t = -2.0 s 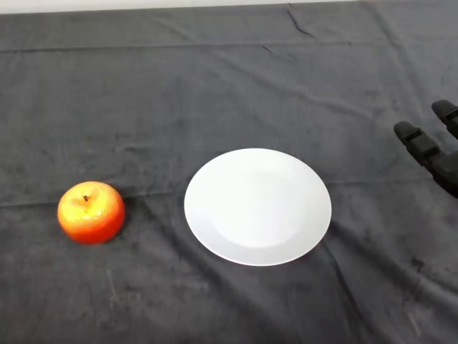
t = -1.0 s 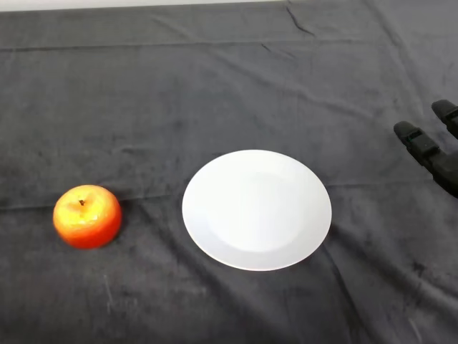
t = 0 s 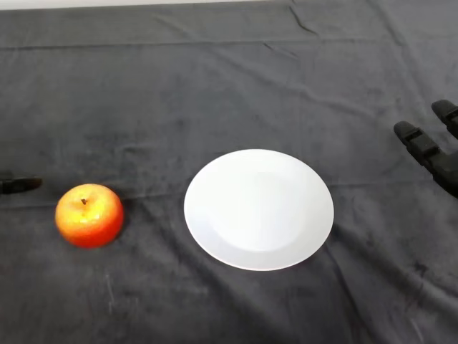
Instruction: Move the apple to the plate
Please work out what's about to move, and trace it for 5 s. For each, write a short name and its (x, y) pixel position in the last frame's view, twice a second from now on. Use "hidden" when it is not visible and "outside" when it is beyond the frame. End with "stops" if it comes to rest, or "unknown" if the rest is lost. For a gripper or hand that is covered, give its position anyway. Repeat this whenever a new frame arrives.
red-yellow apple: (90, 214) (90, 214) (90, 214) (90, 214) (94, 210) (103, 187) (153, 167) (210, 189) (233, 218) (241, 217) (241, 217)
robot's left hand: outside (11, 192) (53, 190) (87, 209) (111, 212) (119, 195) (168, 175) (224, 199) (247, 228) (253, 218) (228, 203)

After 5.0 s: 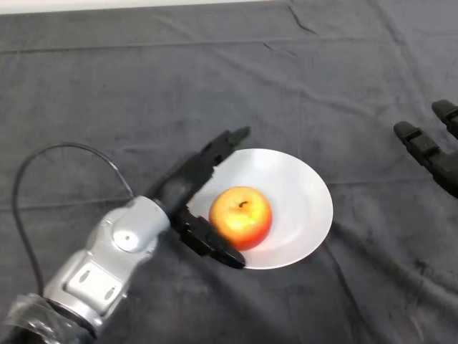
robot's left hand: (228, 203) (160, 148) (40, 119) outside outside outside outside outside outside outside outside

